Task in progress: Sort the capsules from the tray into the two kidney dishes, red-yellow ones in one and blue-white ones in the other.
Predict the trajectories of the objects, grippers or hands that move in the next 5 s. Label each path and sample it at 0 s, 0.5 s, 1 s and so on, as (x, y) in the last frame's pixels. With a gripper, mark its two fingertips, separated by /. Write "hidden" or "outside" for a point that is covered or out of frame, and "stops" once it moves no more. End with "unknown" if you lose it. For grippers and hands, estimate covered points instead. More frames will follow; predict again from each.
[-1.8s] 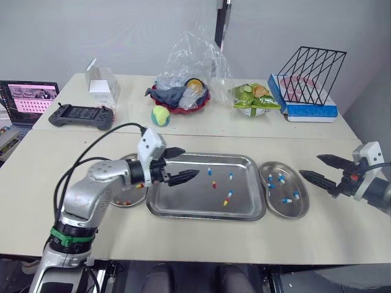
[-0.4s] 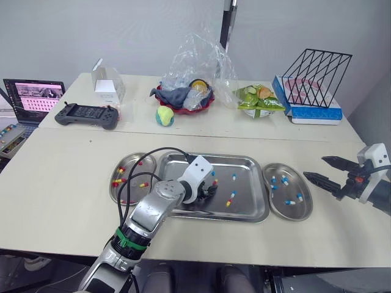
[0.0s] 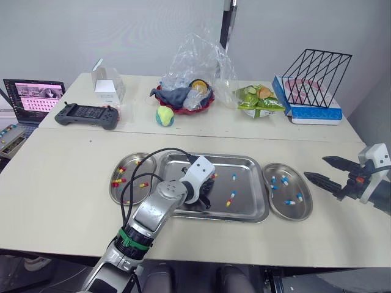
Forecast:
left gripper: (213, 179)/(214, 181) (200, 177)/(202, 179) (205, 172)/(213, 181) (210, 172)/(218, 181) (212, 170)/(219, 179) (202, 162)/(210, 170) (206, 169)/(214, 178) (209, 169)/(216, 177) (215, 168)/(221, 176) (211, 168)/(213, 170) (173, 155)/(174, 156)

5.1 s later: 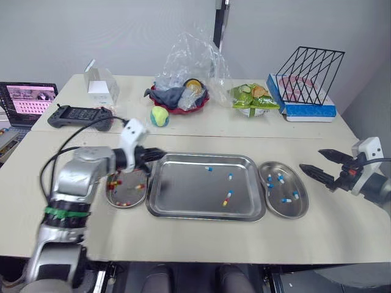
left gripper: (166, 152)/(167, 154) (115, 153)/(126, 156) (65, 153)/(84, 158) (42, 154)/(66, 160) (46, 149)/(70, 159) (71, 151)/(90, 166) (94, 159)/(109, 179) (96, 164)/(111, 187) (95, 164)/(110, 187) (99, 158)/(115, 179) (111, 152)/(126, 173)
right gripper: (318, 151)/(299, 165) (321, 152)/(302, 165) (324, 153)/(305, 165) (326, 153)/(308, 165) (322, 146)/(303, 161) (274, 138)/(260, 157) (219, 144)/(210, 165) (203, 161)/(197, 178) (204, 165)/(201, 172) (228, 163)/(227, 166) (279, 166)/(277, 168)

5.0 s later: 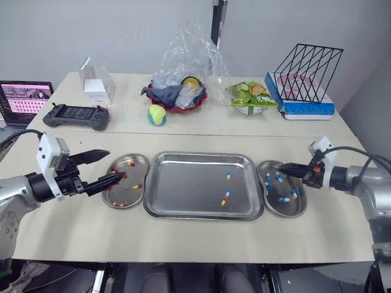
red-yellow capsule: (123, 176) (125, 175) (125, 175) (126, 175) hidden hidden hidden hidden (131, 174) stops
left gripper: (111, 152)/(126, 173) (102, 148)/(120, 168) (80, 156)/(101, 170) (89, 155)/(107, 169) (146, 156)/(158, 177) (192, 172)/(199, 195) (199, 174)/(205, 197) (211, 179)/(220, 201) (226, 185)/(238, 206) (226, 191)/(231, 197) (224, 186)/(227, 193)
right gripper: (279, 166)/(277, 168) (293, 158)/(283, 169) (330, 147)/(311, 155) (332, 150)/(314, 158) (325, 154)/(310, 164) (327, 163)/(312, 177) (331, 170)/(315, 185) (335, 171)/(317, 186) (338, 171)/(319, 186) (337, 172)/(317, 186) (334, 171)/(315, 186)

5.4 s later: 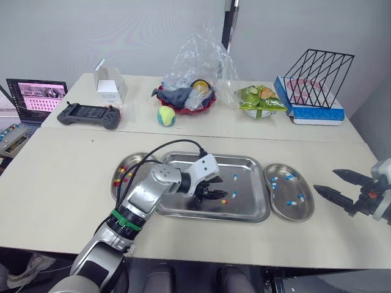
red-yellow capsule: (225, 201) (225, 202) (227, 199) (231, 192) (238, 189) (239, 189) (239, 190) hidden hidden (239, 189) (240, 186)
left gripper: (223, 180)/(228, 193) (224, 187)/(228, 201) (224, 192)/(227, 202) (224, 189)/(226, 192) (225, 171)/(229, 178) (234, 173)/(239, 187) (238, 178)/(242, 188) (241, 184)/(243, 191) (240, 183)/(244, 193) (240, 182)/(245, 196) (241, 185)/(243, 190)

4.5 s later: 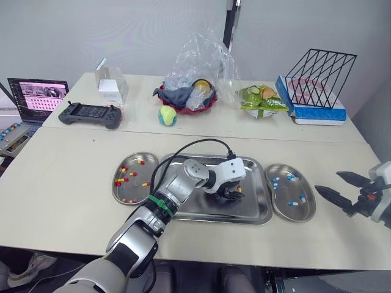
red-yellow capsule: (133, 174) (133, 174) (133, 174) hidden hidden (129, 176) (127, 173) (124, 170) stops
red-yellow capsule: (239, 189) (240, 186) (247, 172) hidden hidden (125, 168) (128, 165) stops
left gripper: (240, 182)/(245, 196) (241, 185)/(243, 190) (250, 168)/(252, 175) (202, 168)/(205, 175) (153, 167)/(157, 175) (117, 153)/(131, 173) (68, 144)/(89, 157) (64, 151)/(85, 164) (74, 149)/(94, 163) (96, 157)/(111, 174) (94, 155)/(109, 172)
right gripper: (336, 172)/(315, 186) (337, 172)/(315, 185) (337, 171)/(315, 184) (329, 167)/(310, 180) (322, 163)/(304, 177) (321, 161)/(303, 175) (331, 157)/(311, 170) (332, 152)/(312, 164) (278, 149)/(263, 167) (226, 175)/(217, 195) (231, 178)/(224, 193)

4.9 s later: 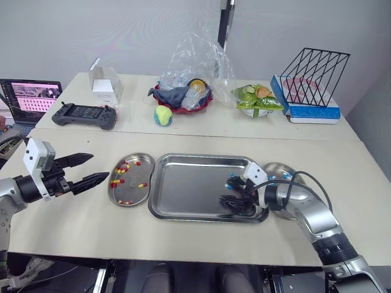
blue-white capsule: (228, 186) hidden hidden hidden (283, 190) (283, 190) (284, 190) (285, 191) hidden hidden (284, 191)
left gripper: (94, 155)/(109, 173) (92, 152)/(108, 168) (89, 150)/(106, 164) (84, 147)/(102, 161) (79, 144)/(98, 157) (78, 145)/(97, 158) (82, 141)/(101, 156) (91, 138)/(109, 154) (92, 141)/(110, 157) (89, 139)/(107, 155) (85, 137)/(103, 153)
right gripper: (227, 180)/(219, 197) (249, 168)/(245, 177) (275, 157)/(272, 160) (311, 150)/(298, 159) (348, 143)/(325, 157) (341, 144)/(319, 156) (304, 144)/(283, 156) (246, 156)/(229, 167) (231, 177)/(223, 181) (242, 169)/(240, 172) (264, 160)/(262, 162)

